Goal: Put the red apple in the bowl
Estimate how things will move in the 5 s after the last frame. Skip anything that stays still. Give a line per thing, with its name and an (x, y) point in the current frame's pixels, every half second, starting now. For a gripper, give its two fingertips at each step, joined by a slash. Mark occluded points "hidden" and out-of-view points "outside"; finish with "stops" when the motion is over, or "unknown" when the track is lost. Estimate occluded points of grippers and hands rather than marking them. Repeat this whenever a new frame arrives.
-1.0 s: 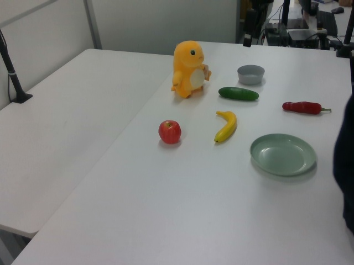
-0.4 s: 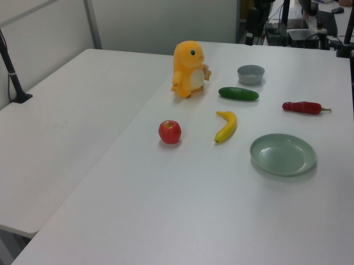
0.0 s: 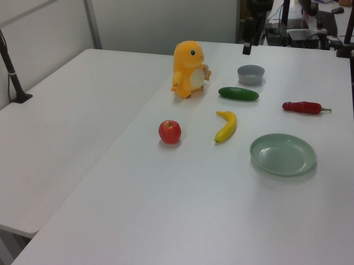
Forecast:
red apple: (170, 132) (170, 132) (170, 132) (170, 132) (170, 132) (170, 132) (169, 131) (169, 111) (178, 70) (203, 43) (229, 31)
gripper: (254, 45)/(246, 54) (215, 60)/(204, 67) (186, 90)/(174, 99) (177, 111)/(167, 124) (174, 119)/(164, 133) (173, 121)/(164, 135) (171, 123)/(164, 135) (168, 107)/(160, 117) (181, 63)/(170, 71) (205, 35)/(197, 42) (232, 24)/(227, 32)

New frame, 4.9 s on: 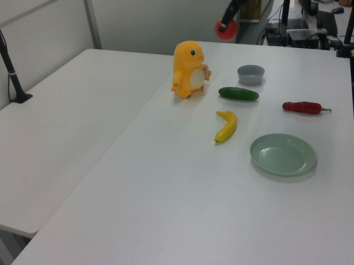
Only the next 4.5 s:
red apple: (226, 29) (242, 40) (251, 52) (251, 66) (252, 70) stops
gripper: (227, 23)/(222, 31) (249, 30)/(245, 37) (251, 48)/(246, 55) (253, 60)/(247, 68) (253, 66)/(248, 74) (254, 64)/(247, 74) (253, 62)/(246, 72) (258, 34)/(250, 41) (280, 20)/(270, 23) (283, 30)/(274, 38)

